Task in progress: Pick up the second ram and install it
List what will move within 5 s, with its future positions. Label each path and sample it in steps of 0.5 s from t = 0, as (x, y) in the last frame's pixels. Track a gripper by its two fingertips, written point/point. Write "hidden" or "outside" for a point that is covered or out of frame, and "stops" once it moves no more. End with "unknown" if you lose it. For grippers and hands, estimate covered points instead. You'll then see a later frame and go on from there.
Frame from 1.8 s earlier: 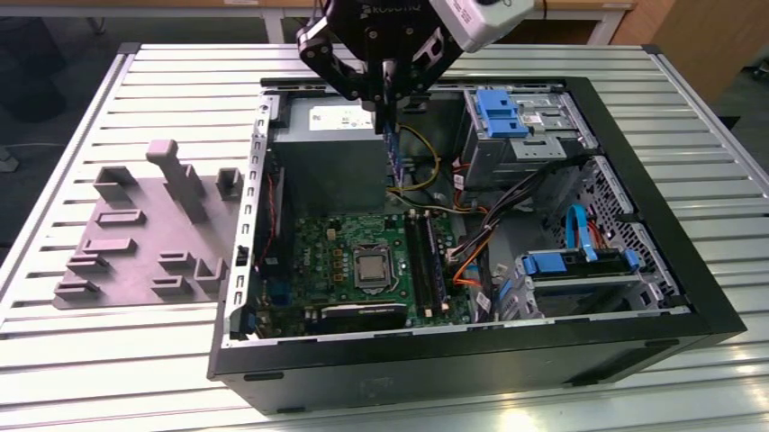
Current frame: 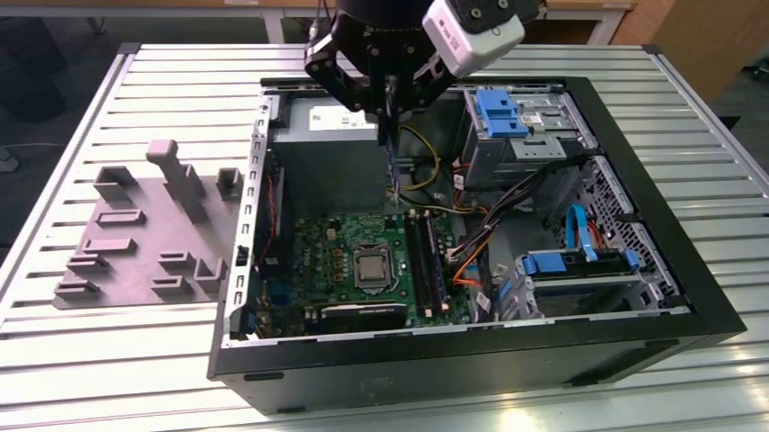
blue RAM stick: (389, 146) (391, 150) (393, 155) (395, 160) (397, 164) (400, 168) (403, 172) (405, 176) stops
gripper: (390, 150)/(385, 150) (391, 152)/(387, 153) (393, 156)/(389, 157) (394, 161)/(390, 162) (396, 167)/(392, 167) (402, 170)/(398, 170) (406, 173)/(402, 173) stops

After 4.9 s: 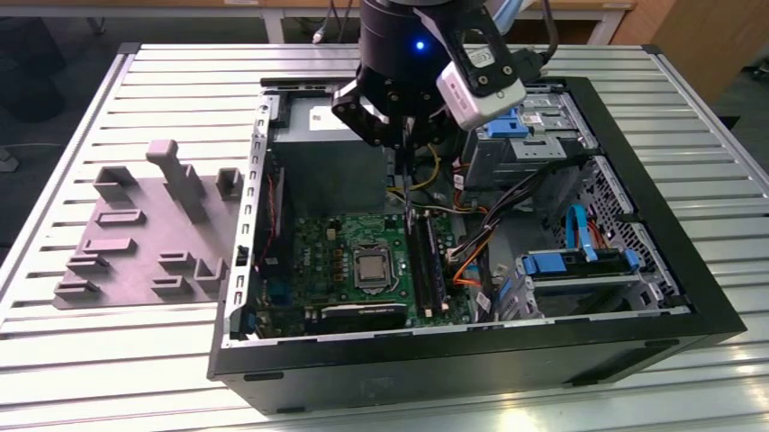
blue RAM stick: (405, 178) (404, 179) (404, 180) (404, 182) (404, 183) (404, 183) (404, 185) (404, 186) (404, 188) stops

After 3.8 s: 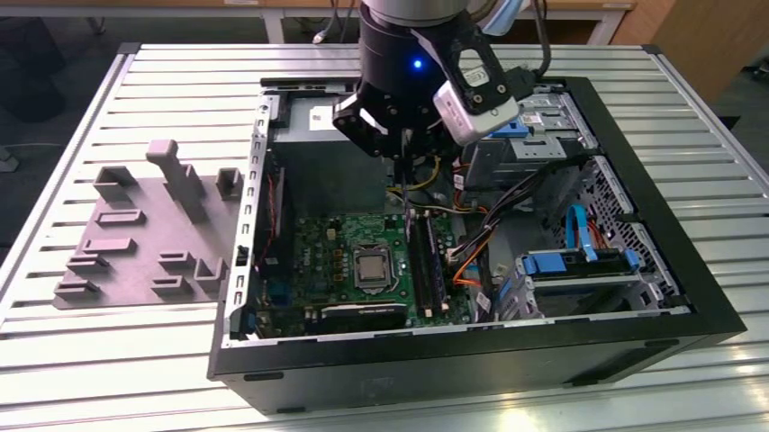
blue RAM stick: (404, 187) (404, 190) (404, 193) (405, 195) (405, 198) (405, 200) (406, 203) (406, 205) stops
gripper: (404, 186)/(401, 186) (404, 187)/(400, 187) (404, 189)/(400, 189) (404, 191)/(400, 191) (403, 193)/(399, 194) (407, 198)/(403, 198) (407, 200)/(403, 200) (407, 201)/(403, 201) (407, 201)/(403, 201) (407, 203)/(403, 203) (408, 207)/(404, 207)

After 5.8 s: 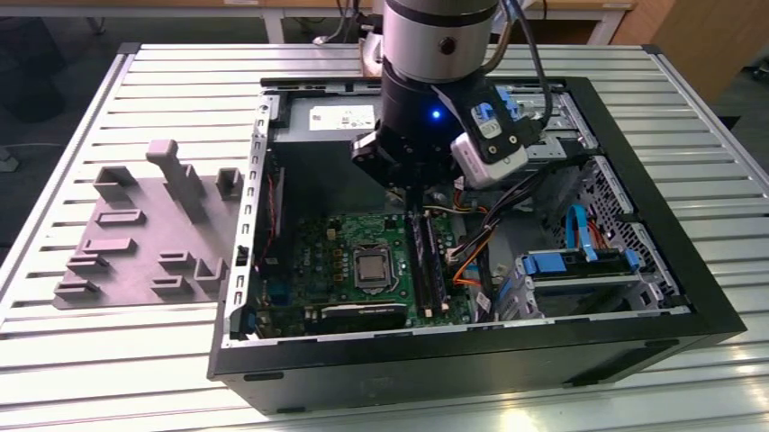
blue RAM stick: (416, 216) (417, 220) (417, 223) (418, 226) (418, 229) (418, 233) (418, 237) (418, 240) (418, 244) stops
gripper: (414, 211)/(411, 211) (416, 215)/(412, 215) (415, 217)/(412, 217) (417, 220)/(414, 220) (417, 224)/(414, 224) (417, 228)/(413, 228) (416, 229)/(413, 229) (417, 233)/(413, 233) (416, 237)/(413, 237) stops

